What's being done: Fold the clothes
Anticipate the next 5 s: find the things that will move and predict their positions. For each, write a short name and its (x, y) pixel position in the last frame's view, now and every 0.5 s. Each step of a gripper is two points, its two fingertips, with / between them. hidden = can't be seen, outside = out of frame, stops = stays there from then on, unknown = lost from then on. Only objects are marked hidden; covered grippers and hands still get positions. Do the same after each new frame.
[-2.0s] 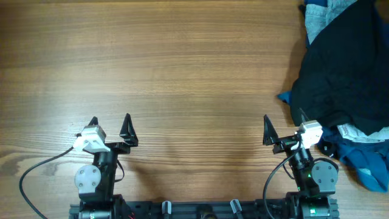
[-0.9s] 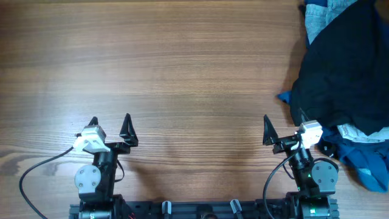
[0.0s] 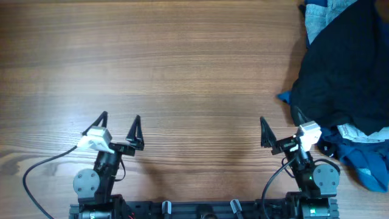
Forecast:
black shorts: (346, 74) (346, 74) (345, 70) (343, 58) (282, 42) (197, 55) (193, 48) (198, 51) (202, 55) (227, 52) (242, 49)
robot's left gripper: (108, 112)/(138, 116) (122, 85)/(147, 83) (159, 77)/(183, 79) (171, 81)/(194, 84) (160, 69)/(181, 71) (130, 76)/(154, 78) (142, 89)/(164, 89) (154, 97)/(175, 93) (133, 110)/(152, 99) (138, 108)/(154, 98) (213, 106)/(230, 106)
robot's right gripper: (262, 117)/(293, 107) (250, 74)/(276, 63) (334, 55)/(355, 79) (334, 100)/(341, 114) (273, 10)/(273, 10) (190, 27)/(191, 27) (201, 20)/(225, 23) (232, 57)/(257, 58) (236, 68)/(247, 69) (248, 26)/(248, 26) (243, 15)/(243, 15)

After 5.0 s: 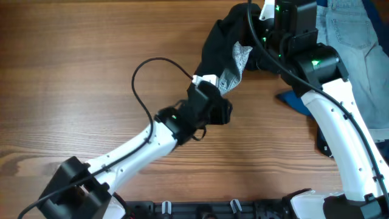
black shorts: (242, 49) (242, 49) (243, 51) (233, 71) (233, 71) (233, 71) (214, 65) (195, 59) (186, 63) (192, 82) (197, 97)
robot's left gripper: (213, 106)/(230, 106) (201, 90)/(217, 83) (174, 83)/(174, 83) (81, 69)/(81, 69) (228, 99)/(241, 102) (246, 111)/(259, 119) (239, 130)/(250, 142) (218, 113)/(218, 113) (89, 54)/(89, 54) (115, 53)/(115, 53) (82, 102)/(83, 102)
robot's right gripper: (243, 15)/(243, 15) (243, 15)/(243, 15) (257, 11)/(257, 12) (279, 20)/(279, 20) (279, 20)/(279, 20) (279, 20)/(279, 20) (278, 20)/(279, 20) (277, 18)/(278, 18) (289, 24)/(290, 24) (298, 43)/(299, 43) (311, 83)/(311, 82)

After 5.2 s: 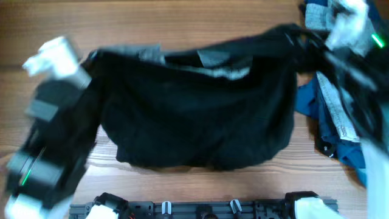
black shorts: (198, 102) (192, 81) (188, 69) (188, 69) (188, 69) (188, 69) (177, 71) (164, 74) (176, 75) (187, 76) (187, 76)
robot's left gripper: (99, 56)/(99, 56) (111, 34)/(136, 20) (108, 49)/(132, 40) (131, 65)/(143, 61) (121, 64)/(130, 61) (130, 66)/(130, 66) (98, 53)/(98, 53) (66, 53)/(93, 36) (79, 50)/(107, 33) (92, 54)/(118, 39) (76, 68)/(98, 51)
robot's right gripper: (287, 27)/(288, 27) (219, 13)/(241, 11) (214, 55)/(231, 57) (220, 63)/(239, 65) (220, 63)/(239, 65) (220, 64)/(239, 65) (220, 64)/(239, 65) (214, 81)/(214, 81) (220, 87)/(220, 87) (248, 42)/(256, 43) (161, 106)/(178, 98)

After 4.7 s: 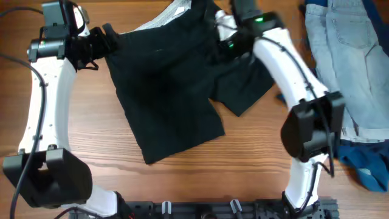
black shorts: (187, 76) (187, 76) (187, 76) (187, 76) (189, 74) (204, 65) (221, 64) (213, 68) (188, 82) (178, 85) (170, 88)
robot's left gripper: (93, 54)/(120, 39) (60, 64)/(81, 45) (28, 73)/(47, 50) (29, 74)/(48, 51) (30, 75)/(48, 52) (65, 61)/(87, 43) (138, 73)/(158, 64) (139, 67)/(139, 67) (104, 97)/(104, 97) (87, 93)/(87, 93) (71, 84)/(88, 64)
robot's right gripper: (207, 59)/(222, 56) (166, 136)/(182, 126) (147, 156)/(158, 136) (161, 160)/(165, 145) (179, 136)/(179, 136) (228, 94)/(228, 94) (243, 58)/(262, 59) (247, 67)/(259, 69) (215, 52)/(229, 51) (211, 61)/(226, 60) (222, 63)/(225, 63)

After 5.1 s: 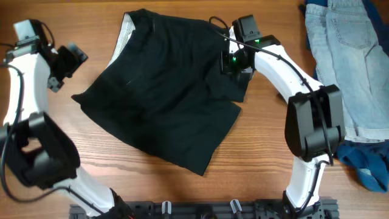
black shorts: (168, 88) (180, 82) (192, 77) (196, 74) (196, 74) (196, 74) (196, 74) (196, 74) (196, 74) (196, 75) (182, 80)
robot's left gripper: (65, 81)/(85, 59) (59, 52)/(85, 31) (64, 53)/(90, 33) (70, 57)/(99, 43) (85, 62)/(115, 62) (88, 84)/(114, 77) (96, 82)/(116, 76) (120, 77)/(123, 77) (103, 97)/(121, 91) (116, 89)/(116, 89) (102, 75)/(102, 75)
robot's right gripper: (223, 68)/(224, 68) (220, 70)/(221, 70) (239, 35)/(241, 35) (237, 28)/(259, 29) (238, 80)/(269, 86) (222, 152)/(246, 162) (223, 151)/(240, 158) (219, 144)/(232, 150) (218, 145)/(231, 150) (228, 154)/(229, 154) (202, 168)/(227, 169)

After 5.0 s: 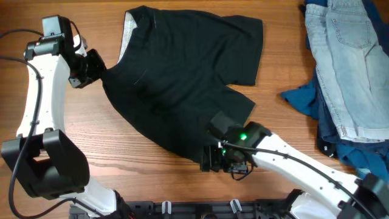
black shorts: (182, 80) (182, 80) (182, 80) (179, 68) (169, 76) (170, 71) (167, 65) stops
robot's left gripper: (102, 75)/(102, 75) (103, 75)/(103, 75) (103, 76)/(103, 76) (92, 76)/(92, 76) (85, 90)/(85, 89) (86, 56)/(86, 56) (76, 42)/(97, 26) (90, 58)/(112, 41) (94, 42)/(94, 42) (96, 51)/(97, 51) (101, 73)/(110, 67)
robot's right gripper: (202, 168)/(227, 169) (210, 162)/(219, 161) (216, 170)/(218, 170) (239, 123)/(239, 123) (237, 92)/(238, 92) (233, 33)/(234, 32) (219, 38)/(230, 37) (187, 49)/(206, 39) (162, 59)/(162, 59) (166, 40)/(166, 40) (197, 39)/(220, 38)

